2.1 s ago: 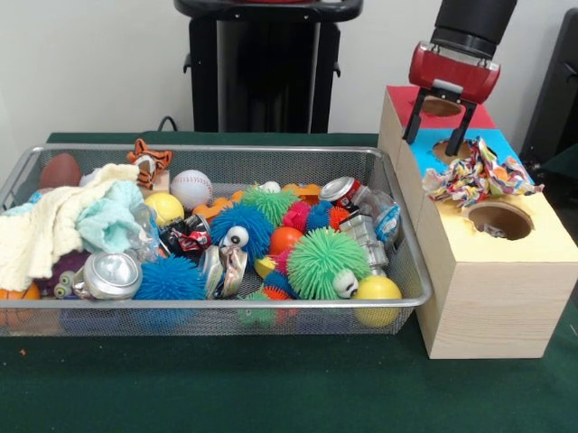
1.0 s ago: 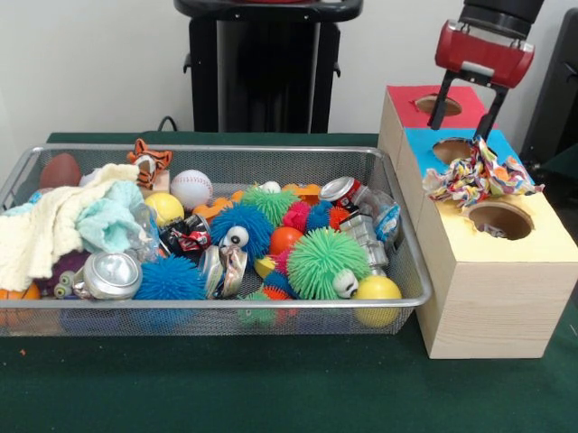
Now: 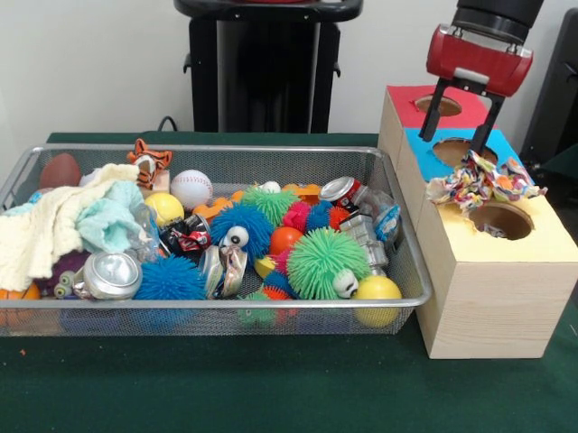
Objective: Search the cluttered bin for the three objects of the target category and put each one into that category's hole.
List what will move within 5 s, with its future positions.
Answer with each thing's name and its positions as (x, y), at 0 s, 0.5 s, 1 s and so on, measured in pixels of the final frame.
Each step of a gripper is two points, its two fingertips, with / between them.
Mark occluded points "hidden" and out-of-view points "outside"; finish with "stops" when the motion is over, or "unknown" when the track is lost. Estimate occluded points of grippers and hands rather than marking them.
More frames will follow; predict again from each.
crumpled multicolored cloth: (483, 182) (487, 189) (488, 190) (494, 196) (497, 203) (497, 209) (499, 212) (502, 213) stops
gripper: (464, 149)/(428, 138) (463, 164)/(428, 152) (461, 170)/(426, 158) (472, 172)/(436, 160) (495, 175)/(456, 163) (490, 196)/(453, 183) (488, 217)/(451, 203) (486, 228)/(450, 214) (486, 232)/(451, 216) (485, 226)/(450, 208) (495, 210)/(459, 192)

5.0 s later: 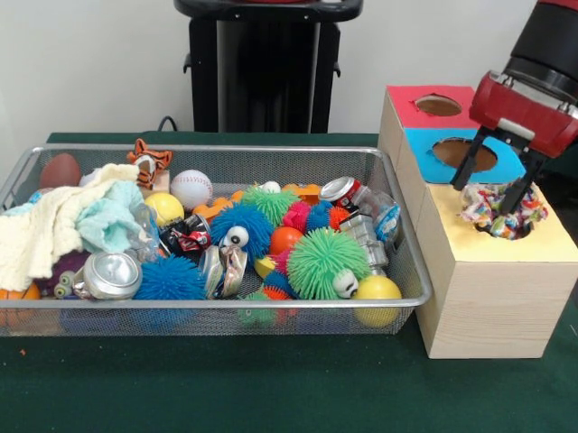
gripper: (496, 204)/(460, 186) (509, 184)/(469, 167) (528, 167)/(486, 150) (540, 152)/(496, 135) (524, 134)/(524, 134) (524, 135)/(524, 135) (522, 144)/(522, 144) (512, 162)/(512, 162) (517, 183)/(517, 183) (497, 206)/(497, 206) (490, 213)/(490, 213)

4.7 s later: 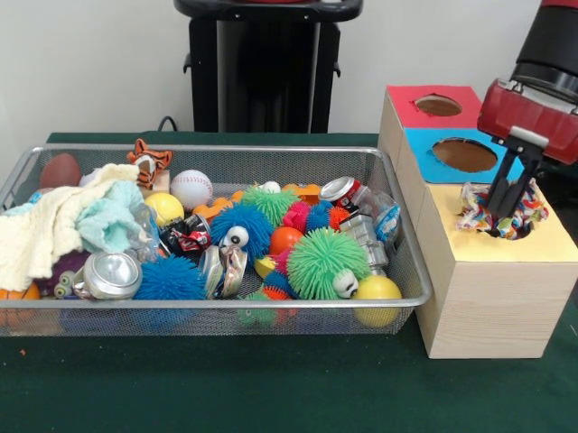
gripper: (492, 211)/(492, 211) (488, 214)/(488, 214) (490, 213)/(490, 213) (505, 201)/(505, 201) (517, 190)/(517, 190) (512, 180)/(512, 180) (502, 173)/(502, 173) (503, 175)/(503, 175) (498, 188)/(498, 188) (492, 212)/(492, 212) (486, 227)/(486, 227)

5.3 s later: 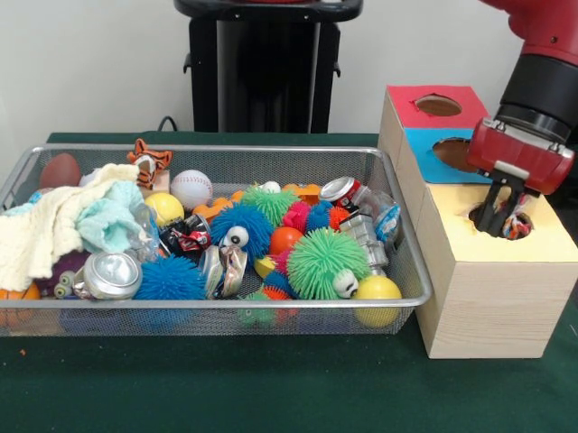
gripper: (480, 237)/(480, 237) (466, 251)/(466, 251) (469, 264)/(469, 264) (475, 262)/(475, 262) (508, 225)/(508, 225) (544, 169)/(544, 169) (547, 141)/(547, 141) (537, 150)/(537, 150) (525, 170)/(525, 170) (519, 191)/(519, 191) (509, 211)/(509, 211)

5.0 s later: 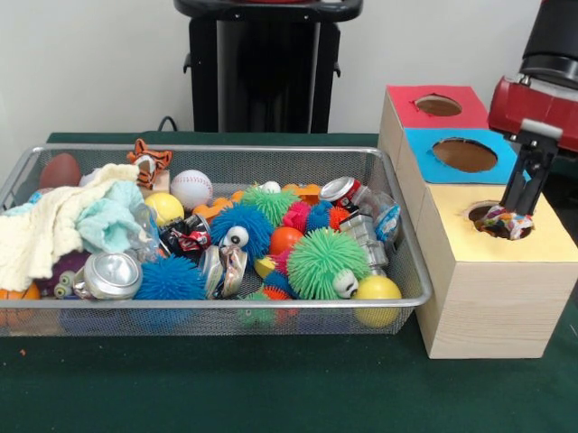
gripper: (510, 209)/(510, 209) (498, 223)/(498, 223) (499, 234)/(499, 234) (502, 232)/(502, 232) (488, 227)/(488, 227) (480, 224)/(480, 224) (490, 211)/(490, 211) (505, 177)/(505, 177) (491, 187)/(491, 187) (471, 203)/(471, 203) (472, 203)/(472, 203)

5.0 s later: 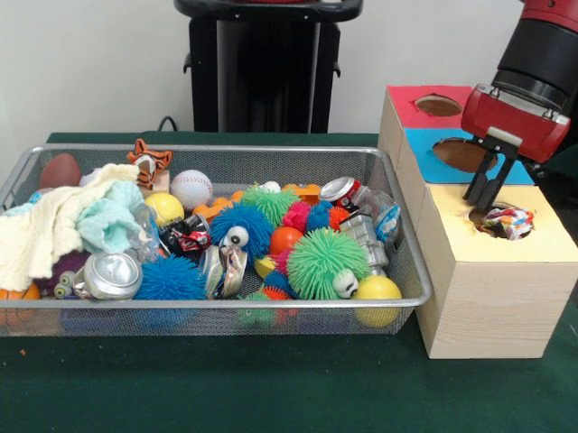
crumpled multicolored cloth: (507, 222) (507, 222) (507, 222) (506, 224) (505, 230) (503, 233) (503, 234) (503, 234) (501, 234) (499, 236) (499, 241)
gripper: (472, 203)/(472, 203) (478, 197)/(478, 197) (491, 195)/(491, 195) (515, 207)/(515, 207) (517, 226)/(517, 226) (512, 232)/(512, 232) (510, 232)/(510, 232) (510, 233)/(510, 233) (506, 232)/(506, 232) (499, 232)/(499, 232) (476, 241)/(476, 241)

